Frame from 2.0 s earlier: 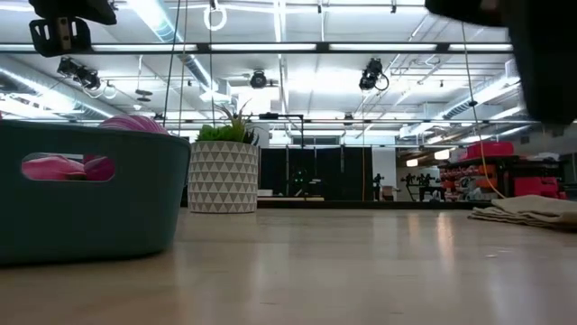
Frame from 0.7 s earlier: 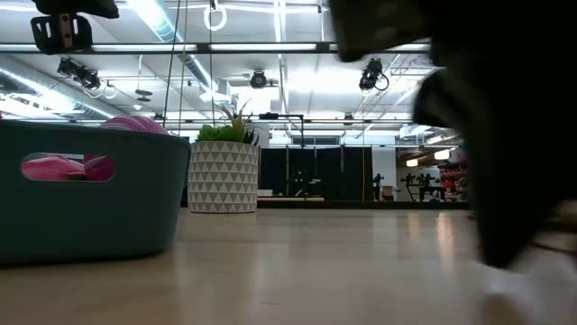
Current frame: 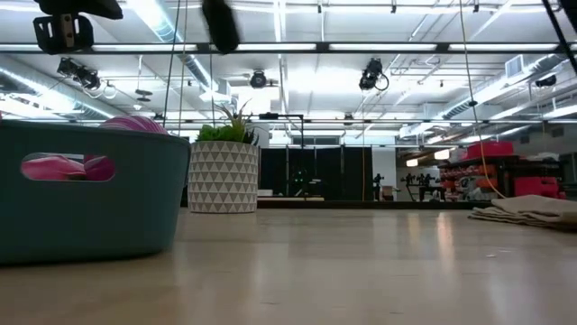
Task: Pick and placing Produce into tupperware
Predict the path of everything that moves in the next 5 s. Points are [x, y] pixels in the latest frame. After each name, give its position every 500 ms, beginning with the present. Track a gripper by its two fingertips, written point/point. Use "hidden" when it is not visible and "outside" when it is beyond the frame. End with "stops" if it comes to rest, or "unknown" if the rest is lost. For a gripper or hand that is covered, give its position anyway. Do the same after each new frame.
robot's left gripper: [119, 13]/[119, 11] [121, 30]/[121, 28] [120, 33]/[120, 29] [121, 32]/[121, 29] outside outside outside outside outside outside outside
robot's right gripper: outside [103, 47]/[105, 48] [103, 53]/[128, 80] [131, 88]/[156, 111] outside outside outside outside outside outside outside

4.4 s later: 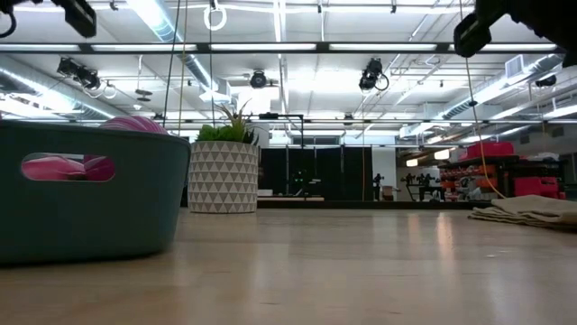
robot's left gripper: outside outside [106, 5]/[103, 1] stops
robot's right gripper: outside outside outside outside outside outside outside/[462, 2] [482, 11]/[464, 26] [491, 24]/[473, 40] [490, 44]/[473, 60] [490, 44]/[473, 60]

